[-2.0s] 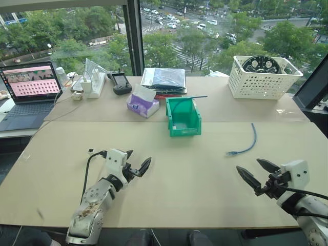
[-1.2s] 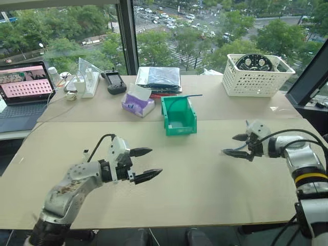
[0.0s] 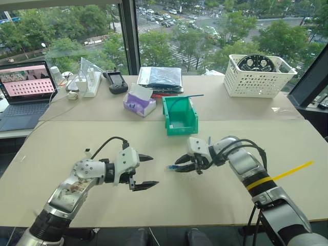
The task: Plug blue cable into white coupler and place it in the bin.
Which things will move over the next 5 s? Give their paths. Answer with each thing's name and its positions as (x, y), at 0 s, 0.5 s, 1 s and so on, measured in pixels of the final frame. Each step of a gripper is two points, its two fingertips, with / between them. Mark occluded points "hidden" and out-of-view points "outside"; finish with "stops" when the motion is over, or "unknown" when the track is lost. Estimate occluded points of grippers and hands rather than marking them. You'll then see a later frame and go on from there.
blue ethernet cable: (196, 160) (196, 160) (203, 154) (213, 146) (214, 142) (215, 142) (216, 142) (216, 140) (216, 142) (220, 137) (224, 132)
left gripper: (154, 158)/(159, 182) (167, 155)/(172, 177) (179, 152)/(182, 168) (192, 147)/(194, 156) (201, 145)/(203, 149) (201, 145)/(203, 149) (202, 145)/(204, 149) (202, 144)/(204, 148) (202, 144)/(204, 148) (186, 149)/(190, 159) (170, 153)/(177, 169)
right gripper: (173, 170)/(174, 163) (194, 155)/(198, 138) (205, 153)/(208, 140) (216, 153)/(215, 143) (216, 148)/(213, 139) (209, 147)/(205, 136) (208, 147)/(205, 138) (206, 145)/(204, 141) (203, 146)/(201, 141) (206, 143)/(204, 138) (209, 139)/(207, 135)

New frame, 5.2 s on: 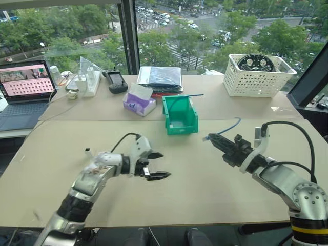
blue ethernet cable: (225, 130) (214, 125) (205, 125) (210, 127) (214, 124) (217, 121) (210, 126) (203, 132) (197, 139) stops
white coupler: (89, 153) (90, 152) (93, 151) (94, 151) (124, 147) (167, 148) (174, 155) (175, 157) (177, 159) (179, 161) (180, 163)
left gripper: (163, 155)/(171, 174) (125, 165)/(137, 177) (86, 158)/(107, 161) (91, 147)/(108, 148) (124, 144)/(131, 147) (169, 146)/(173, 152) (175, 154)/(179, 160) (176, 156)/(181, 163) (178, 159)/(183, 165) (180, 160)/(185, 167) (181, 161)/(186, 168)
right gripper: (210, 138)/(208, 134) (200, 134)/(199, 130) (193, 135)/(191, 132) (197, 136)/(195, 133) (200, 135)/(198, 131) (200, 134)/(198, 130) (192, 141)/(191, 137) (188, 148)/(187, 144) (183, 154)/(182, 151) (183, 157)/(182, 153) (184, 158)/(183, 154)

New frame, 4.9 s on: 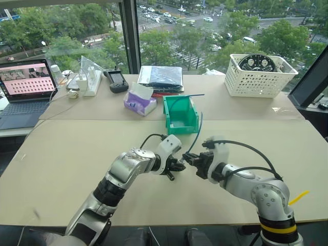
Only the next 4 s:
blue ethernet cable: (196, 138) (196, 137) (193, 137) (192, 137) (195, 139) (195, 140) (200, 128) (205, 79) (162, 96)
white coupler: (180, 162) (183, 163) (184, 165) (184, 165) (183, 166) (183, 165) (187, 153) (193, 108) (170, 117)
left gripper: (180, 161)/(186, 168) (183, 162)/(189, 169) (184, 164)/(190, 170) (184, 164)/(190, 170) (183, 165)/(189, 171) (178, 161)/(187, 171) (166, 157)/(177, 170) (139, 150)/(150, 164) (140, 129)/(155, 140)
right gripper: (184, 158)/(183, 154) (187, 159)/(186, 155) (186, 159)/(185, 156) (186, 160)/(185, 157) (186, 161)/(185, 157) (186, 162)/(185, 158) (191, 148)/(190, 145) (199, 100)/(199, 96) (179, 100)/(188, 98)

